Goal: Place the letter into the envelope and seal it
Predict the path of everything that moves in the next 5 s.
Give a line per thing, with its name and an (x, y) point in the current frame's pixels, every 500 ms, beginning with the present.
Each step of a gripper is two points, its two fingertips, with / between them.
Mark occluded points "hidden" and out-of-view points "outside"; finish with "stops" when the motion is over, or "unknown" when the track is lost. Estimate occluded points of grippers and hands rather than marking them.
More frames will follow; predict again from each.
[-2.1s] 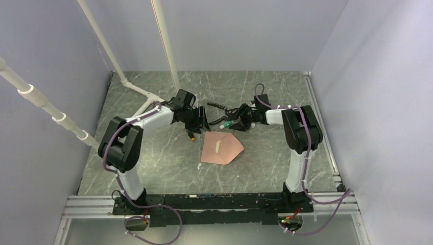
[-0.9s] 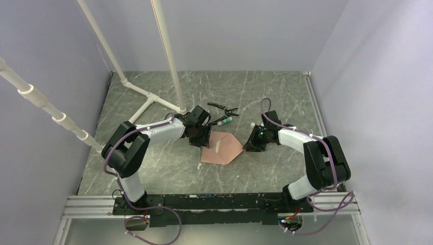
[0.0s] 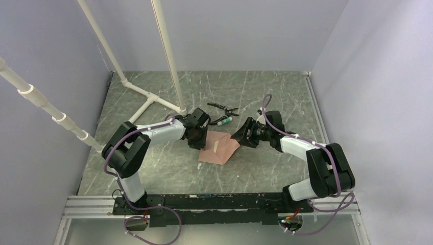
robot's left gripper: (200, 149)/(205, 149) (202, 150)/(205, 150) (202, 150)/(204, 150) (202, 150)/(204, 150) (202, 150)/(204, 150) (202, 150)/(203, 150) (202, 150)/(203, 150) (202, 150)/(203, 150) (209, 136)/(210, 136) (217, 133)/(217, 133) (216, 142)/(216, 142)
robot's right gripper: (231, 137)/(237, 142) (220, 138)/(224, 142) (214, 139)/(216, 142) (214, 143)/(216, 145) (212, 145)/(213, 146) (209, 145)/(210, 145) (210, 144)/(211, 145) (213, 140)/(214, 141) (217, 128)/(219, 128) (225, 137)/(228, 136) (220, 141)/(222, 140)

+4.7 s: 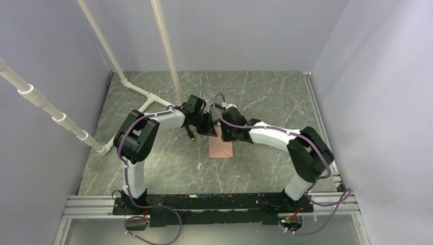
robot's right gripper: (222, 138)/(225, 137) (216, 140)/(219, 139) (216, 141)/(217, 140) (219, 145)/(221, 144) (223, 146)/(224, 145) (218, 140)/(219, 139) (224, 133)/(225, 133) (222, 139)/(223, 138) (219, 142)/(220, 141) (222, 148)/(223, 147) (235, 147)/(236, 147)

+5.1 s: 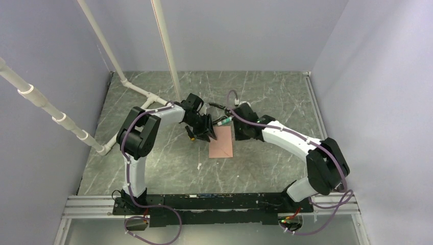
green and white glue stick: (225, 121) (225, 121) (225, 121) (225, 121) (226, 121) (229, 122) (229, 124) (225, 124) (221, 124) (221, 125) (217, 128)
robot's left gripper: (209, 141)/(215, 139) (203, 126)/(216, 125) (198, 123)/(213, 124) (197, 125)/(212, 126) (197, 126)/(211, 126) (196, 125)/(210, 126) (197, 125)/(211, 125) (204, 120)/(218, 117) (215, 119)/(221, 116) (217, 120)/(218, 120) (214, 124)/(215, 123)
robot's right gripper: (236, 137)/(238, 137) (230, 118)/(238, 120) (228, 119)/(235, 121) (227, 120)/(234, 122) (224, 119)/(232, 121) (228, 121)/(232, 122) (230, 123)/(234, 123) (224, 124)/(227, 123) (217, 120)/(219, 119) (215, 122)/(219, 119) (211, 125)/(219, 118)

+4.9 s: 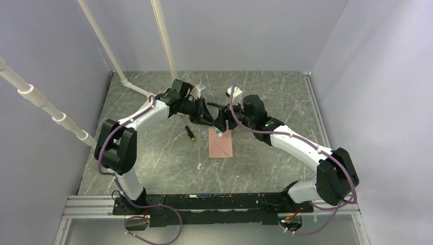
green and white glue stick: (216, 129) (217, 127) (217, 125) hidden (211, 104) (209, 105) (207, 106) (208, 109) stops
robot's left gripper: (214, 124)/(215, 124) (213, 120)/(214, 120) (214, 120)/(214, 120) (210, 116)/(218, 116) (210, 109)/(214, 109) (210, 106)/(214, 106) (211, 106)/(213, 107) (213, 109)/(214, 110) (213, 113)/(213, 115) stops
robot's right gripper: (212, 123)/(221, 117) (213, 133)/(219, 128) (216, 130)/(219, 129) (213, 124)/(215, 122) (209, 114)/(212, 113) (207, 114)/(209, 113) (207, 114)/(209, 113) (215, 109)/(222, 103) (210, 105)/(212, 100) (206, 102)/(207, 100) (206, 105)/(207, 103)

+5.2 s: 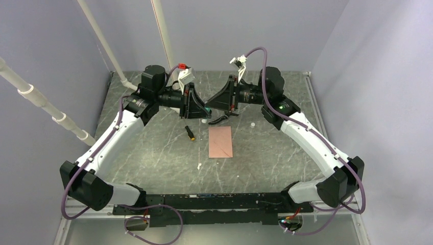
green and white glue stick: (207, 112) (202, 108) (202, 109) (202, 111) (201, 102) (203, 104) (205, 105) (205, 103) hidden hidden (204, 99)
robot's left gripper: (211, 113)/(211, 115) (206, 108)/(207, 111) (204, 112)/(205, 114) (205, 113)/(206, 115) (204, 104)/(206, 105) (204, 101)/(205, 103) (207, 106)/(208, 108) (211, 112)/(211, 114) (205, 95)/(207, 96) (206, 91)/(208, 93) (211, 101)/(212, 103)
robot's right gripper: (205, 104)/(206, 103) (204, 100)/(207, 100) (209, 98)/(218, 101) (214, 98)/(222, 96) (198, 91)/(206, 93) (200, 92)/(207, 93) (205, 97)/(206, 97) (209, 105)/(210, 98) (195, 80)/(208, 80) (200, 82)/(206, 83) (206, 92)/(207, 91)

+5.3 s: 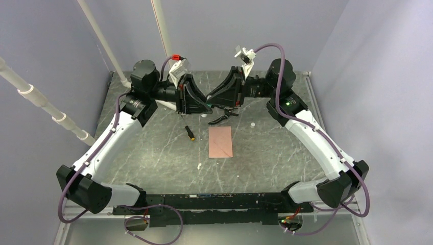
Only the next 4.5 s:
green and white glue stick: (207, 108) (205, 93) (205, 91) (207, 103) (204, 102) (204, 97) (205, 98) (201, 86) (197, 75) (198, 76)
robot's left gripper: (213, 107)/(212, 110) (211, 93)/(212, 95) (209, 92)/(211, 94) (213, 103)/(213, 105) (213, 103)/(212, 106) (210, 91)/(211, 94) (211, 98)/(211, 101) (206, 83)/(208, 84) (202, 75)/(204, 75) (203, 77)/(204, 77)
robot's right gripper: (207, 99)/(207, 97) (203, 78)/(214, 75) (203, 81)/(205, 80) (202, 92)/(203, 91) (199, 92)/(203, 79) (201, 83)/(207, 80) (202, 90)/(203, 88) (212, 87)/(223, 78) (193, 98)/(205, 91) (197, 86)/(207, 82)

